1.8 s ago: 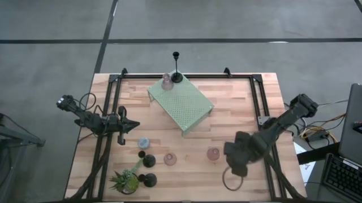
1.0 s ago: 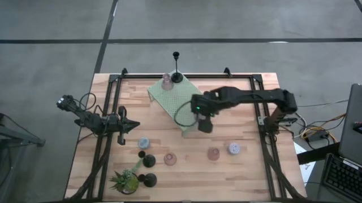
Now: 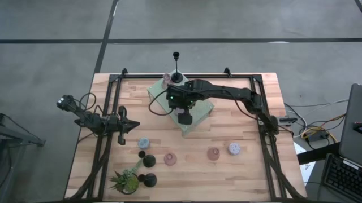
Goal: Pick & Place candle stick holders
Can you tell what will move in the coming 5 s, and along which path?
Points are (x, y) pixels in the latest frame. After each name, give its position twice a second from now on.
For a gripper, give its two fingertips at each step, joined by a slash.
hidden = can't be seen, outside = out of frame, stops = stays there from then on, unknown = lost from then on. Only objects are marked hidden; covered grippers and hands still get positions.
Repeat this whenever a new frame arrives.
lilac round candle holder: (181, 108) (180, 108) (180, 108) (181, 108) (180, 108) (179, 107) (177, 105) (174, 103) (172, 102) (170, 101) (168, 100)
robot's right gripper: (180, 116)/(180, 104) (181, 114)/(181, 102) (188, 109)/(188, 100) (192, 108)/(193, 108) (189, 114)/(189, 114) (184, 114)/(184, 114) (180, 112)/(180, 112) (181, 104)/(181, 104) (179, 106)/(179, 106) (175, 104)/(175, 104) (171, 106)/(171, 105)

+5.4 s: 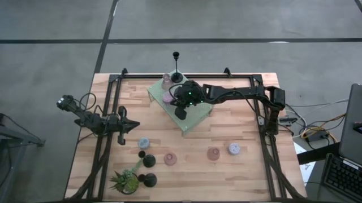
lilac round candle holder: (168, 98) (167, 97) (167, 96) (166, 95) (166, 95) (165, 95) hidden hidden (164, 94) (163, 94) (161, 93)
robot's right gripper: (171, 104)/(171, 104) (171, 102)/(171, 102) (171, 100)/(171, 100) (170, 98)/(170, 98) (170, 98)/(170, 98) (170, 101)/(170, 101) (152, 86)/(152, 86) (164, 96)/(164, 96) (172, 99)/(172, 99) (169, 98)/(169, 98) (167, 99)/(167, 99)

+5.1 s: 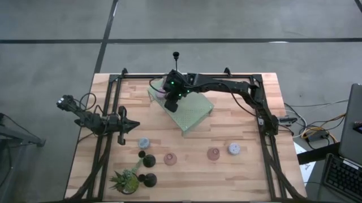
robot's right gripper: (166, 99)/(166, 99) (163, 97)/(164, 97) (162, 96)/(162, 96) (162, 95)/(162, 95) (170, 111)/(170, 111) (197, 123)/(197, 123) (221, 136)/(221, 136) (228, 130)/(228, 130) (232, 129)/(232, 129) (230, 124)/(230, 124) (229, 125)/(229, 125)

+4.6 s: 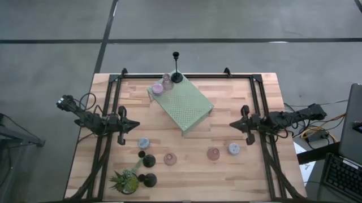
robot's left gripper: (140, 124)/(140, 124) (140, 124)/(140, 124) (140, 124)/(140, 124) (140, 124)/(140, 124) (139, 119)/(139, 119) (137, 118)/(137, 118) (138, 141)/(137, 141) (140, 147)/(140, 148) (141, 148)/(141, 148) (142, 148)/(142, 149) (142, 151)/(140, 155)

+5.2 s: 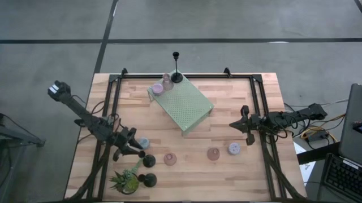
black candlestick holder: (147, 159) (147, 159) (147, 159) (147, 159) (147, 159) (148, 157) (154, 144) (163, 116) (178, 97) (185, 82) (185, 81)
robot's left gripper: (143, 150)/(141, 155) (146, 154)/(144, 159) (147, 157)/(144, 163) (149, 157)/(147, 162) (149, 158)/(148, 161) (150, 155)/(150, 156) (153, 136)/(153, 137) (164, 107)/(164, 108) (179, 88)/(180, 89) (186, 73)/(186, 73) (184, 69)/(185, 69)

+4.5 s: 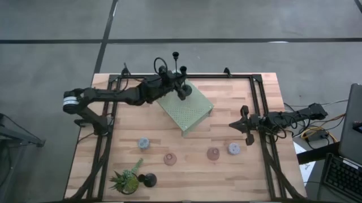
robot's left gripper: (186, 73)/(186, 73) (184, 69)/(185, 69) (186, 69)/(186, 70) (186, 69)/(187, 70) (188, 72)/(189, 73) (185, 76)/(188, 80) (179, 79)/(182, 83) (179, 88)/(181, 91) (173, 107)/(173, 110) (153, 133)/(151, 139) (140, 159)/(136, 168)

